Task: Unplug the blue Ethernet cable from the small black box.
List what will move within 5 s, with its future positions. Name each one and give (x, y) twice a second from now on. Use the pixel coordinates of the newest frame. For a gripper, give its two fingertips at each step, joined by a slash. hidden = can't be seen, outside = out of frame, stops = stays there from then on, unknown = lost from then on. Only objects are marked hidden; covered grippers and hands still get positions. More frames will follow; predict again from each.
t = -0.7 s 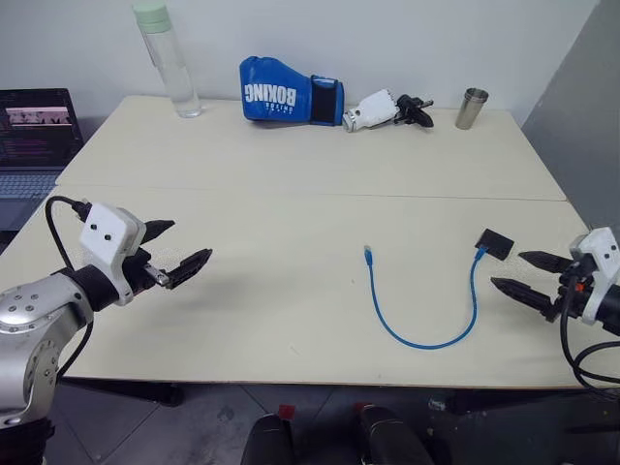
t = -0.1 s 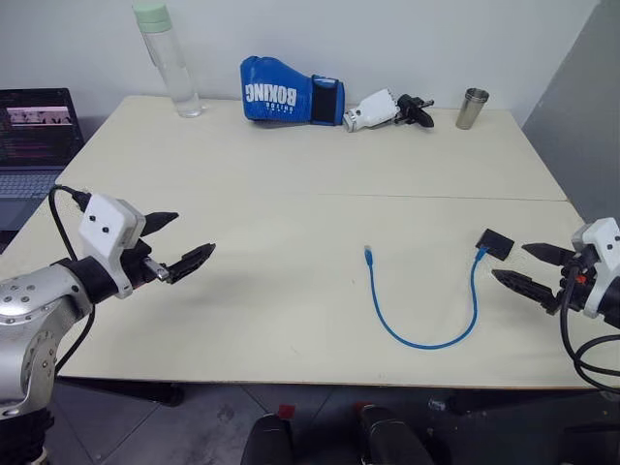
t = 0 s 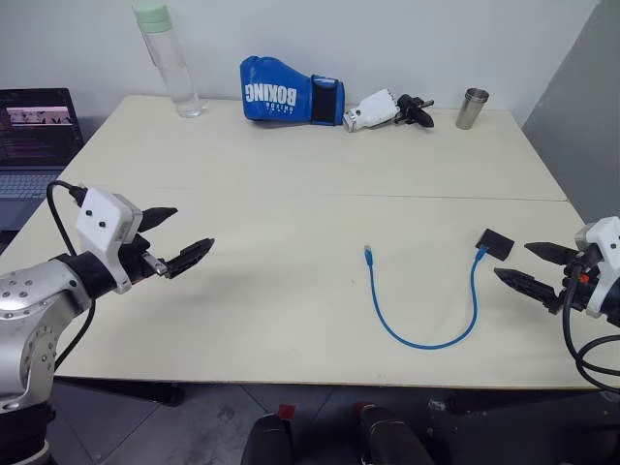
small black box: (494, 243) (494, 243) (494, 243) (492, 242) (462, 225) (377, 211) (304, 223) (293, 230) (292, 233) (290, 238) (289, 245)
blue Ethernet cable: (424, 306) (424, 306) (424, 306) (420, 305) (415, 300) (404, 286) (388, 273) (381, 273) (379, 273) (377, 275) (376, 279)
left gripper: (178, 209)/(215, 239) (248, 213)/(270, 256) (292, 215)/(304, 265) (294, 215)/(307, 265) (289, 213)/(302, 260) (280, 211)/(293, 246) (280, 214)/(291, 238) (285, 219)/(295, 235) (288, 226)/(294, 234) (287, 231)/(292, 240) (287, 237)/(291, 248)
right gripper: (524, 245)/(493, 269) (497, 249)/(466, 263) (483, 251)/(454, 255) (485, 250)/(464, 248) (461, 241)/(453, 241) (393, 225)/(391, 231) (330, 225)/(333, 235) (320, 229)/(323, 239) (319, 230)/(322, 244) (325, 230)/(326, 251) (330, 235)/(328, 261)

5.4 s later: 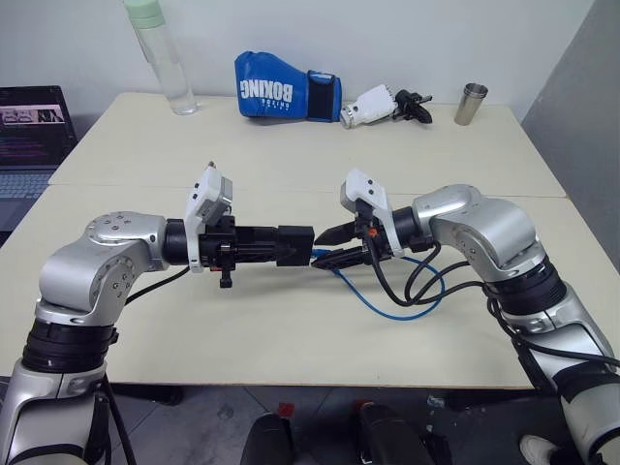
small black box: (294, 246) (296, 246) (297, 249) (298, 252) (298, 254) (295, 253) (290, 251) (273, 239) (236, 210) (212, 213) (211, 217)
blue Ethernet cable: (382, 281) (383, 281) (385, 284) (386, 286) (387, 287) (399, 290) (414, 294) (422, 295) stops
left gripper: (293, 237)/(296, 250) (294, 237)/(298, 250) (295, 240)/(299, 254) (296, 243)/(299, 258) (296, 245)/(299, 259) (293, 244)/(296, 258) (288, 243)/(291, 256) (271, 231)/(276, 243) (233, 204)/(241, 213) (207, 206)/(218, 212) (193, 209)/(229, 217)
right gripper: (313, 243)/(311, 264) (313, 245)/(310, 266) (314, 251)/(311, 267) (316, 253)/(313, 270) (316, 257)/(314, 268) (352, 253)/(350, 263) (397, 248)/(395, 257) (396, 231)/(390, 249) (336, 202)/(327, 239) (307, 210)/(295, 249) (308, 211)/(295, 250)

